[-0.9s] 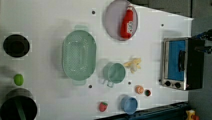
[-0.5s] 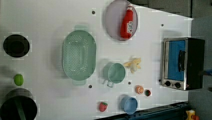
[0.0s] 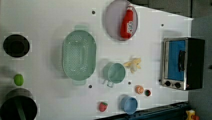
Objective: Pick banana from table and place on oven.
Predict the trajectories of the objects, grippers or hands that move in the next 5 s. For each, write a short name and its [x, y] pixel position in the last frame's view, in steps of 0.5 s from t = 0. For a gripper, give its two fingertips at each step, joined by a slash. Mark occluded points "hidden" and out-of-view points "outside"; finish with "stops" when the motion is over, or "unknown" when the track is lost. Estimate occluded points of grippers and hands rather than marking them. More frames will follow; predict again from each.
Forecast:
peeled plush banana: [133, 65] [133, 65] [133, 65] [133, 65] [133, 64] [132, 64] [138, 61] [169, 60] [195, 58] [202, 61] [202, 66]
black two-finger gripper: [209, 68]/[211, 83] [164, 61]/[173, 75] [145, 63]/[154, 74] [134, 62]/[143, 73] [129, 62]/[136, 70] [130, 61]/[136, 66] [136, 60]/[141, 64] [168, 59]/[176, 63] [195, 56]/[203, 61] [203, 58]/[210, 63] [203, 64]/[210, 69]

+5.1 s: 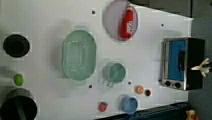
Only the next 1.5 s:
peeled plush banana: [202, 68] [198, 66] stops
black two-finger gripper: [203, 66]/[210, 70] [203, 58]/[209, 67] outside outside

